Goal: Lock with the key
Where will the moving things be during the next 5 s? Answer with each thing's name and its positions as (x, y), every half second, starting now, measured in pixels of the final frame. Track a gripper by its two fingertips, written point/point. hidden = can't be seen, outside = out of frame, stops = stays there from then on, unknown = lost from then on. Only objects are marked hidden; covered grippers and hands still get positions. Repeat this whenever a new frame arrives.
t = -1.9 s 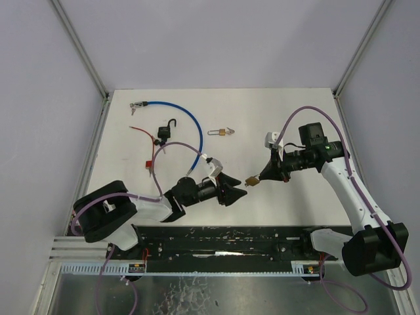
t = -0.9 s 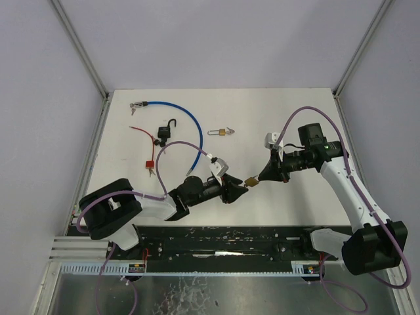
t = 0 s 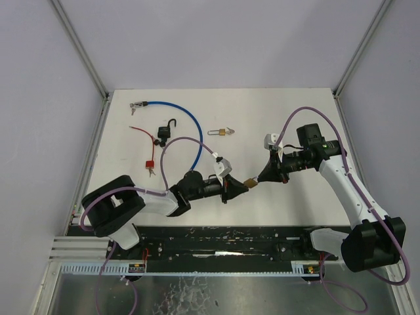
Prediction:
short-shackle brass padlock: (252, 182) (253, 183) (266, 165) (284, 152) (289, 149) (287, 150) (284, 147) (282, 141) stops
keys of short-shackle padlock: hidden (244, 189) (246, 183) (263, 148) (272, 139) (274, 139) (273, 138) stops
robot's left gripper: (248, 187)/(248, 187) (246, 191)/(246, 192) (243, 188)/(243, 188) (265, 141)/(265, 141) (264, 130)/(270, 128) (242, 129)/(252, 133) (214, 155)/(229, 163) (206, 156)/(221, 163) (205, 157)/(220, 163) (201, 152)/(217, 157) (207, 137)/(223, 143)
robot's right gripper: (258, 179)/(258, 179) (258, 179)/(258, 179) (272, 162)/(272, 162) (292, 148)/(292, 148) (294, 147)/(294, 147) (292, 148)/(292, 148) (288, 142)/(288, 142) (285, 137)/(287, 137) (289, 135)/(298, 136) (290, 123)/(300, 118) (280, 149)/(289, 141)

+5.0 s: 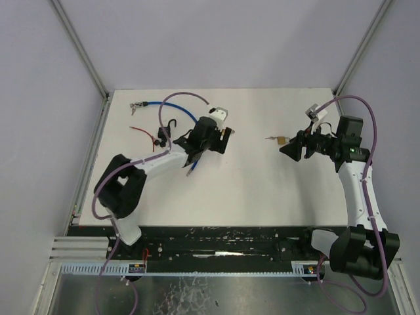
long-shackle brass padlock: (218, 133) (218, 133) (218, 133) (218, 133) hidden hidden hidden (233, 176) stops
keys of long-shackle padlock: (230, 131) (230, 131) (230, 131) (230, 131) (232, 146) (233, 164) (239, 178) (243, 181) stops
robot's left gripper: (208, 135)/(224, 141) (213, 119)/(226, 123) (213, 125)/(222, 127) (215, 127)/(222, 128) (217, 128)/(222, 129) (218, 154)/(223, 155) (234, 172)/(239, 175) (225, 170)/(234, 176) (196, 170)/(212, 176) (189, 169)/(206, 175) (188, 170)/(205, 175)
robot's right gripper: (280, 149)/(289, 141) (281, 147)/(290, 138) (281, 147)/(290, 138) (281, 147)/(290, 138) (280, 147)/(290, 138) (279, 148)/(287, 140) (276, 151)/(283, 143) (274, 152)/(281, 144) (248, 173)/(253, 160) (232, 177)/(238, 162) (234, 180)/(239, 167)

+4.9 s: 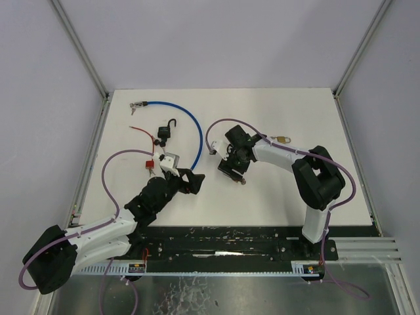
long-shackle brass padlock: (232, 176) (237, 173) (241, 170) (244, 172) (247, 181) (246, 182) (247, 183) (247, 183) (248, 184) (247, 186) (242, 187)
keys of long-shackle padlock: (243, 181) (249, 178) (255, 176) (260, 177) (262, 184) (263, 189) (262, 188) (262, 188) (262, 188) (260, 190) (255, 189)
robot's left gripper: (188, 170)/(205, 175) (188, 170)/(205, 175) (194, 173)/(208, 181) (215, 173)/(224, 191) (234, 167)/(239, 187) (240, 177)/(241, 187) (241, 180)/(242, 187) (242, 182)/(242, 188) (243, 182)/(244, 187) (243, 184)/(243, 185) (236, 189)/(236, 189)
robot's right gripper: (234, 179)/(240, 166) (235, 181)/(239, 171) (238, 181)/(240, 176) (248, 174)/(249, 169) (252, 183)/(252, 177) (252, 184)/(251, 178) (252, 185)/(251, 178) (252, 185)/(251, 178) (252, 185)/(251, 179) (252, 189)/(251, 177) (260, 192)/(258, 170)

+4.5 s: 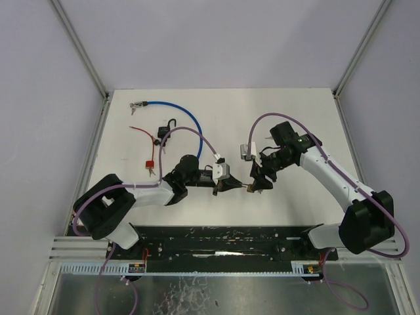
keys of long-shackle padlock: (260, 190) (255, 189) (253, 188) (257, 187) (260, 183) (261, 183) hidden hidden hidden (264, 196) (269, 188)
robot's left gripper: (243, 185)/(243, 186) (236, 188)/(236, 189) (234, 183)/(234, 184) (238, 186)/(239, 187) (240, 180)/(240, 181) (241, 182)/(241, 183) (243, 183)/(243, 184) (243, 184)/(243, 185) (248, 188)/(248, 189) (252, 184)/(252, 185) (238, 178)/(244, 201)
robot's right gripper: (252, 189)/(251, 176) (260, 194)/(258, 170) (262, 201)/(260, 175) (256, 195)/(255, 175) (252, 193)/(251, 180) (252, 189)/(251, 180) (251, 187)/(251, 184) (251, 187)/(251, 185) (253, 192)/(253, 189) (254, 190)/(254, 187) (257, 184)/(257, 181)

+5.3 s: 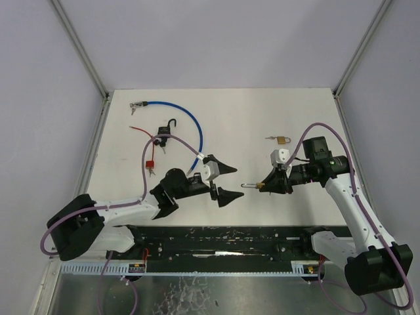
long-shackle brass padlock: (255, 186) (256, 186) (256, 186) (249, 188) (244, 188) (244, 188) (245, 189) (239, 186) (235, 182) (237, 180) (243, 181)
keys of long-shackle padlock: (270, 191) (270, 191) hidden hidden (257, 187) (257, 187) (257, 188) (255, 188) (262, 176) (284, 172) (301, 171)
robot's left gripper: (238, 171)/(244, 193) (250, 180)/(252, 190) (253, 187)/(253, 188) (244, 193)/(244, 194) (241, 190)/(241, 191) (241, 190)/(241, 191) (241, 190)/(241, 191) (238, 189)/(239, 190) (230, 184)/(231, 185) (234, 182)/(235, 183) (237, 182)/(237, 183)
robot's right gripper: (260, 189)/(259, 186) (260, 189)/(260, 187) (261, 190)/(260, 187) (263, 193)/(262, 174) (261, 187)/(261, 177) (257, 188)/(257, 184) (257, 187)/(257, 185) (257, 187)/(257, 187) (262, 176)/(262, 176) (293, 160)/(293, 160) (299, 166)/(305, 164)

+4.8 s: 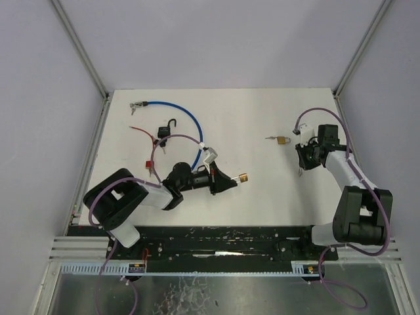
long-shackle brass padlock: (240, 179) (248, 185) (251, 190) (253, 193) (254, 196) (254, 195) (269, 183) (297, 170) stops
keys of long-shackle padlock: (301, 171) hidden hidden hidden hidden hidden hidden (302, 179) (299, 183) (296, 186) (294, 189)
robot's left gripper: (237, 181)/(237, 182) (244, 186)/(244, 187) (251, 198)/(251, 199) (251, 198)/(251, 199) (251, 198)/(251, 199) (251, 197)/(251, 199) (234, 177)/(244, 195) (222, 175)/(236, 190) (220, 174)/(234, 189) (213, 174)/(227, 188) (206, 171)/(222, 182)
robot's right gripper: (301, 165)/(303, 164) (283, 167)/(292, 155) (267, 202)/(266, 180) (258, 200)/(256, 190) (257, 198)/(256, 193) (257, 197)/(256, 196) (272, 178)/(272, 178) (300, 166)/(300, 166) (300, 169)/(302, 168) (299, 167)/(304, 164) (285, 159)/(290, 154)

